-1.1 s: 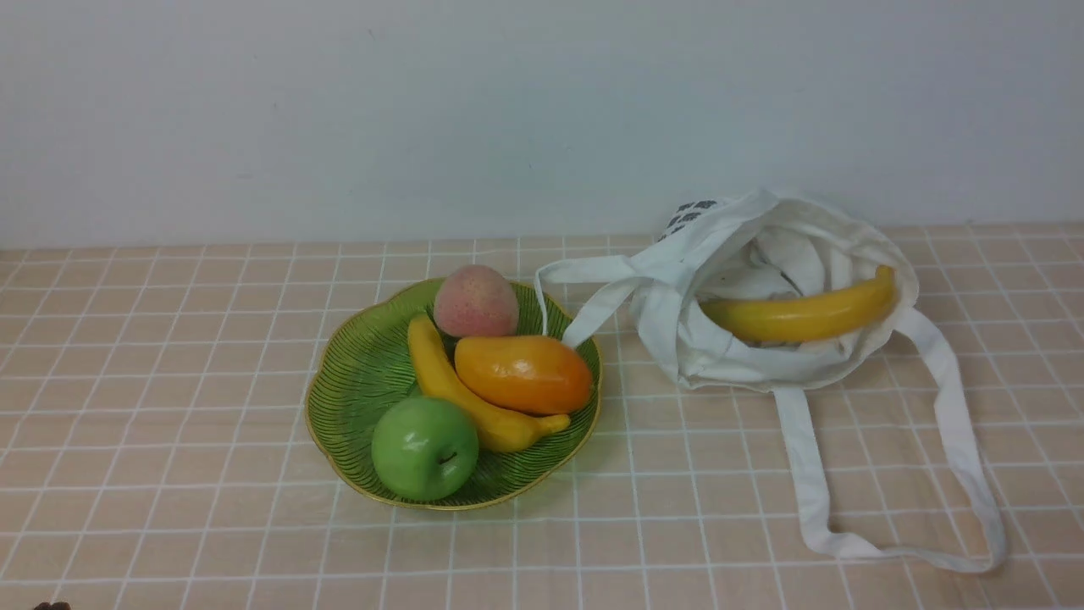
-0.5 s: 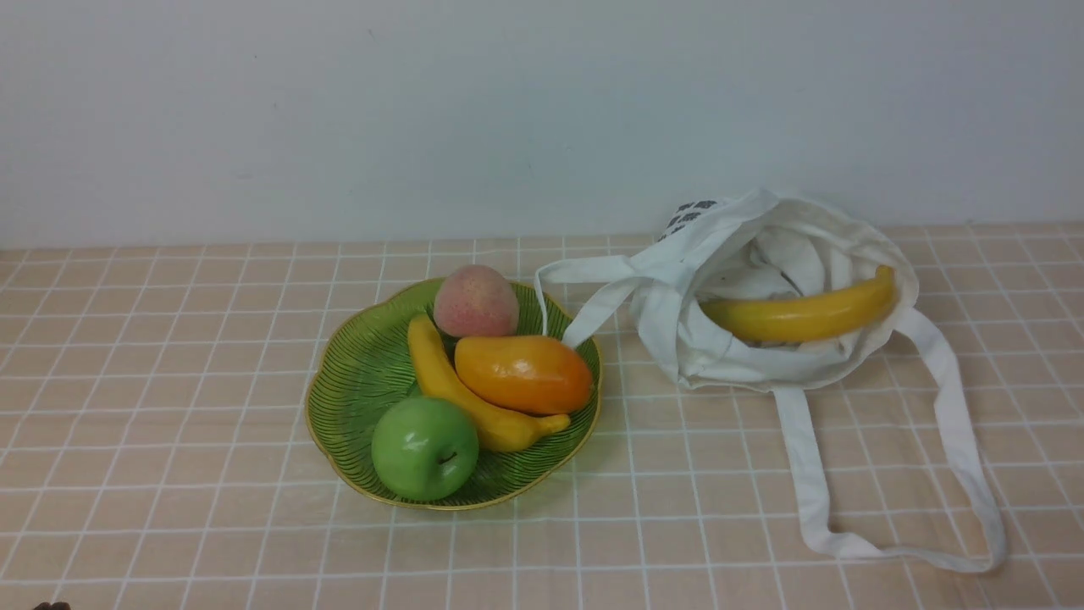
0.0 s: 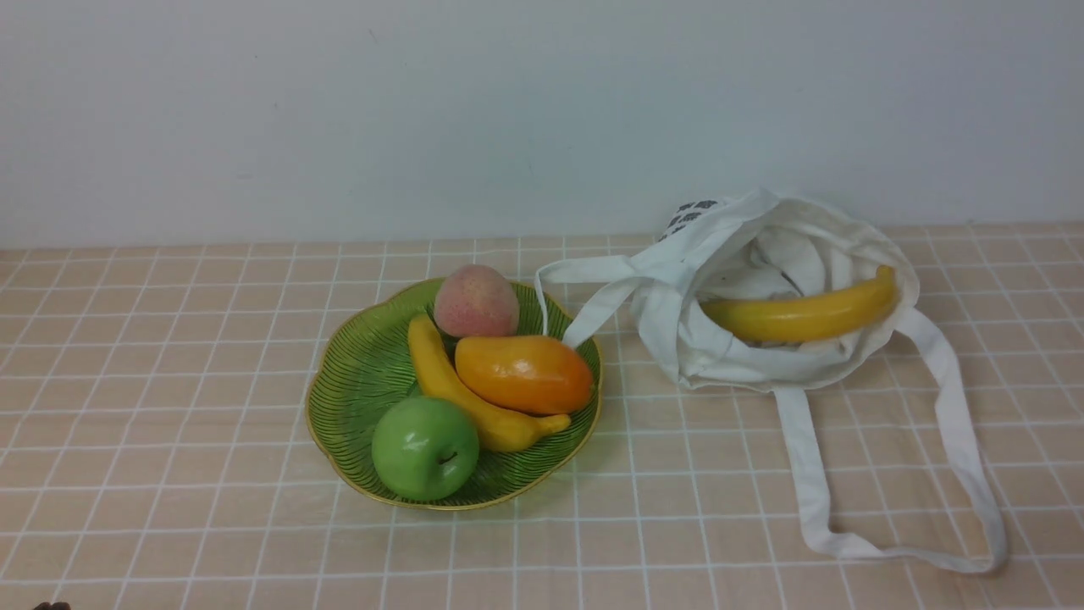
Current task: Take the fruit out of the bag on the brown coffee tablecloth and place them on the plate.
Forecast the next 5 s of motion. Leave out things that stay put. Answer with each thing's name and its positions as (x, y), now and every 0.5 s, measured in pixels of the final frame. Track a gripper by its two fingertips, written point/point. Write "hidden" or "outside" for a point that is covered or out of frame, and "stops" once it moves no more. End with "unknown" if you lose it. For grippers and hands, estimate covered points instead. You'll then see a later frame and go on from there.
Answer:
long yellow banana: (808, 313) (808, 313) (808, 313) (808, 313) (808, 313) (808, 312) (807, 313) (823, 304) (850, 285) (776, 243) (486, 295)
white cloth tote bag: (784, 315) (784, 315) (784, 315) (784, 315) (784, 315) (785, 314) (785, 313) (779, 321) (771, 334) stops
robot's right gripper: outside outside outside (983, 310)/(985, 311) (854, 280)/(891, 299) (825, 290)/(874, 318) (838, 274)/(880, 302) (839, 276)/(868, 293) (861, 221)/(894, 234) (881, 98)/(920, 107) (461, 210)/(496, 204)

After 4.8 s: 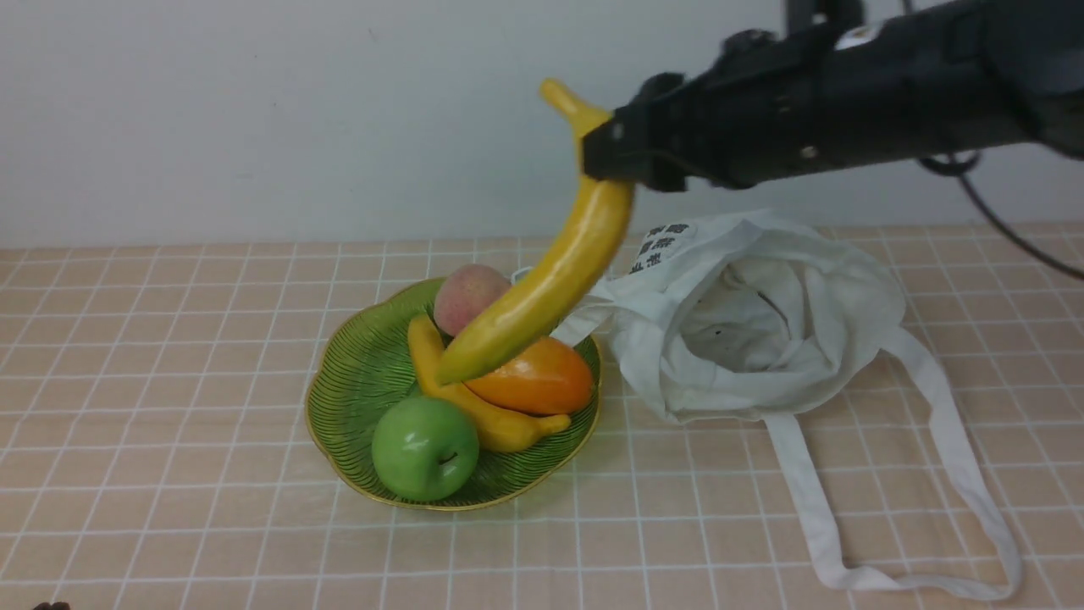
long yellow banana: (552, 271) (386, 332) (407, 350) (417, 352) stops
robot's right gripper: (589, 154)/(624, 152) (405, 241)/(437, 235) (409, 279)/(454, 266) (544, 138)/(601, 124) outside outside outside outside outside outside outside

